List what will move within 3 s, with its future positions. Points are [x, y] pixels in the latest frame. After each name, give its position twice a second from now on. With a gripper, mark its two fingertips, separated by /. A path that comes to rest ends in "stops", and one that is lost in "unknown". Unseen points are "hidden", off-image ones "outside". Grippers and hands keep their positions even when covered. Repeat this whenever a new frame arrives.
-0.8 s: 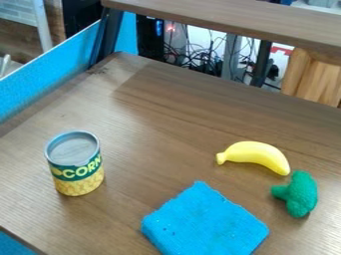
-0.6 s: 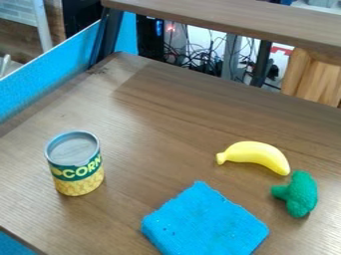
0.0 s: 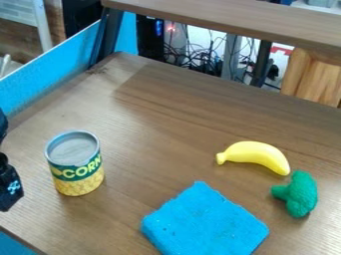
corn can: [75, 163] [75, 163] [86, 159] [106, 136] [125, 114] [134, 105] [136, 103]
black robot gripper: [0, 196]/[4, 211] [20, 188]/[44, 202] [48, 177]/[84, 191] [74, 157]/[108, 168] [98, 136]/[131, 146] [108, 127]/[140, 135] [78, 111]/[113, 119]

